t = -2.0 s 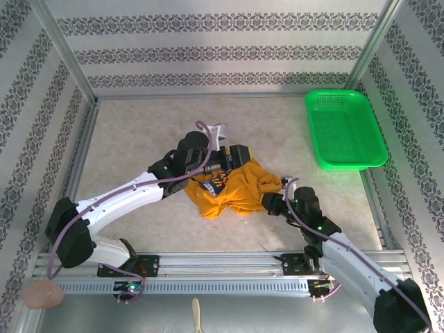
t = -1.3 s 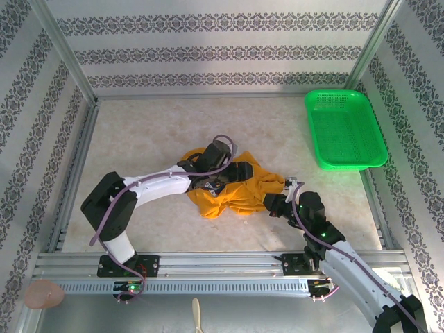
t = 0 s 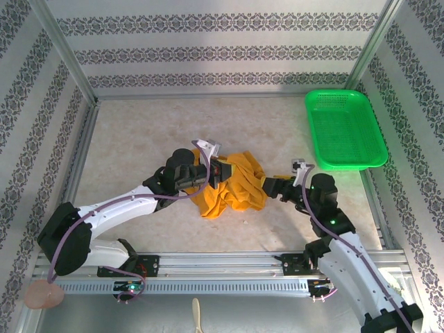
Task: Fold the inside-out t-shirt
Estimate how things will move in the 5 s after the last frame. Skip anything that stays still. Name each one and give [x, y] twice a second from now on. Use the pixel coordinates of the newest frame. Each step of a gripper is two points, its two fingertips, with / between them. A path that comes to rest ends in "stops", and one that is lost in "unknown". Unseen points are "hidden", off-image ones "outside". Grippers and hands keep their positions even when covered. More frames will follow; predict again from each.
robot's left gripper: [235, 166]/[235, 166] [236, 166]/[236, 166] [219, 162]/[220, 163] [210, 155]/[220, 159] [233, 177]/[244, 185] [238, 173]/[248, 180] [231, 177]/[231, 177] [221, 170]/[228, 174] [229, 187]/[240, 195] [233, 191]/[233, 191] [225, 176]/[226, 176]
robot's right gripper: [262, 178]/[273, 177] [249, 179]/[255, 178] [251, 167]/[251, 167] [247, 166]/[247, 166] [249, 163]/[249, 163] [251, 161]/[251, 161] [254, 161]/[254, 161] [256, 165]/[256, 165] stops

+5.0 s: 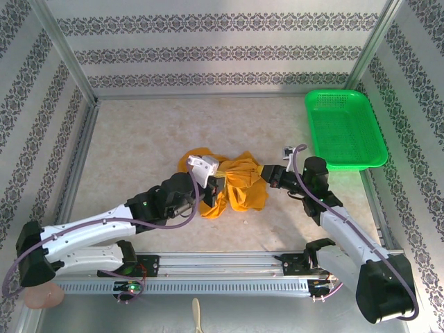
robot's left gripper: [225, 176]/[226, 176] [234, 196]/[239, 200] [227, 187]/[238, 196] [244, 200]/[255, 213] [245, 180]/[246, 180] [241, 175]/[241, 175] [236, 173]/[236, 173] [218, 167]/[226, 170] [213, 169]/[224, 175] [223, 174]/[230, 177] [220, 168]/[223, 170]
robot's right gripper: [258, 168]/[259, 168] [261, 165]/[261, 165] [258, 184]/[266, 185] [270, 187]/[280, 193] [267, 183]/[274, 188] [252, 190]/[260, 190] [243, 177]/[244, 176] [242, 176]/[242, 176] [245, 169]/[245, 169] stops

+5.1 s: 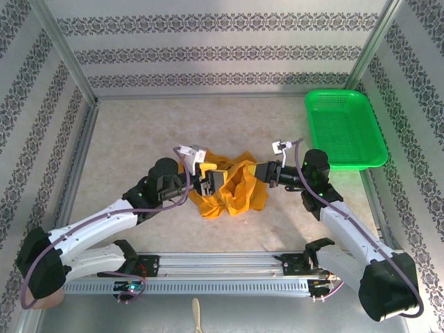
orange t-shirt: [224, 181] [224, 181] [224, 181] [224, 181] [223, 180] [223, 180] [223, 180] [223, 180] [224, 180] [226, 178] [232, 178]
robot's left gripper: [217, 167]/[227, 173] [229, 173]/[242, 183] [230, 174]/[235, 177] [234, 170]/[234, 170] [235, 167]/[235, 167] [235, 166]/[235, 166] [235, 166]/[235, 166] [235, 166]/[235, 166] [235, 167]/[235, 167] [216, 158]/[223, 162] [176, 162]/[193, 159]
robot's right gripper: [248, 167]/[248, 167] [248, 168]/[248, 167] [248, 167]/[248, 167] [243, 163]/[246, 164] [259, 158]/[262, 158] [239, 170]/[242, 170] [236, 163]/[239, 163] [235, 160]/[236, 160] [234, 160]/[235, 160] [252, 137]/[252, 137] [273, 136]/[273, 136]

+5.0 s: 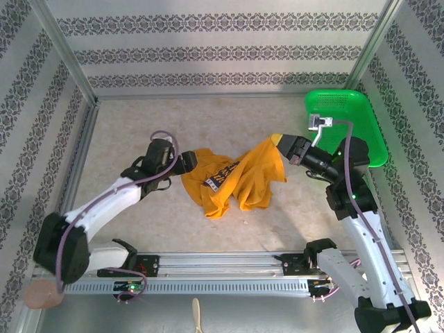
orange t-shirt: [232, 178] [234, 176] [240, 162] [240, 157] [240, 157] [242, 162] [243, 163] [241, 153] [237, 129] [246, 129] [251, 154]
robot's left gripper: [176, 162]/[193, 158] [172, 174]/[189, 170] [185, 156]/[186, 156] [133, 64]/[133, 64] [159, 160]/[171, 154] [204, 187]/[217, 188] [183, 200]/[195, 195] [186, 205]/[196, 200] [172, 134]/[173, 134] [132, 73]/[132, 73] [137, 101]/[137, 101]
robot's right gripper: [273, 136]/[273, 136] [279, 145]/[279, 145] [293, 121]/[293, 121] [345, 74]/[345, 75] [302, 143]/[302, 143] [298, 160]/[299, 160] [298, 158]/[299, 158] [299, 156]/[299, 157] [310, 112]/[310, 112] [359, 53]/[359, 53] [361, 56]/[361, 56]

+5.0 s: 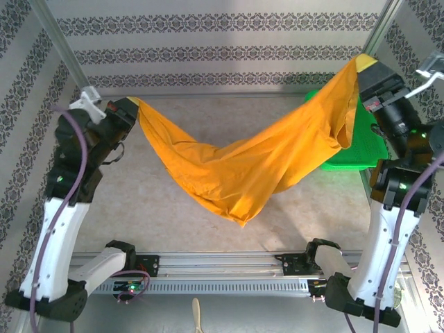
orange t-shirt: [251, 154] [234, 166] [232, 164] [229, 163] [229, 163] [229, 162] [228, 162] [228, 162] [228, 162] [228, 162] [231, 160]
robot's left gripper: [137, 101]/[137, 101] [160, 116]/[164, 112] [169, 133]/[181, 126] [206, 196]/[218, 193] [217, 197]/[220, 196] [198, 166]/[198, 166] [165, 138]/[174, 133] [181, 180]/[191, 175] [180, 189]/[190, 184] [189, 183]/[190, 183] [180, 156]/[181, 156]
robot's right gripper: [360, 56]/[360, 56] [285, 90]/[285, 90] [284, 100]/[293, 109] [263, 174]/[274, 181] [248, 174]/[259, 179] [253, 170]/[253, 170] [249, 156]/[250, 157] [232, 170]/[242, 174] [206, 177]/[218, 180] [210, 176]/[210, 176] [216, 152]/[216, 152]

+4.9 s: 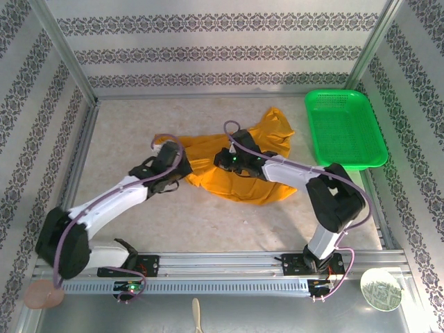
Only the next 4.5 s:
robot's left gripper: [186, 166]/[186, 166] [151, 135]/[156, 131] [189, 180]/[198, 176] [198, 171]/[207, 166] [208, 164]/[208, 164] [208, 131]/[208, 131] [177, 122]/[177, 122] [151, 128]/[155, 124] [155, 175]/[165, 167] [154, 194]/[165, 184]
robot's right gripper: [216, 161]/[217, 161] [224, 139]/[224, 140] [221, 147]/[221, 147] [220, 151]/[221, 152] [222, 147]/[223, 147] [250, 125]/[250, 126] [237, 132]/[238, 132] [254, 131]/[263, 137] [238, 181]/[252, 181] [199, 185]/[213, 176]

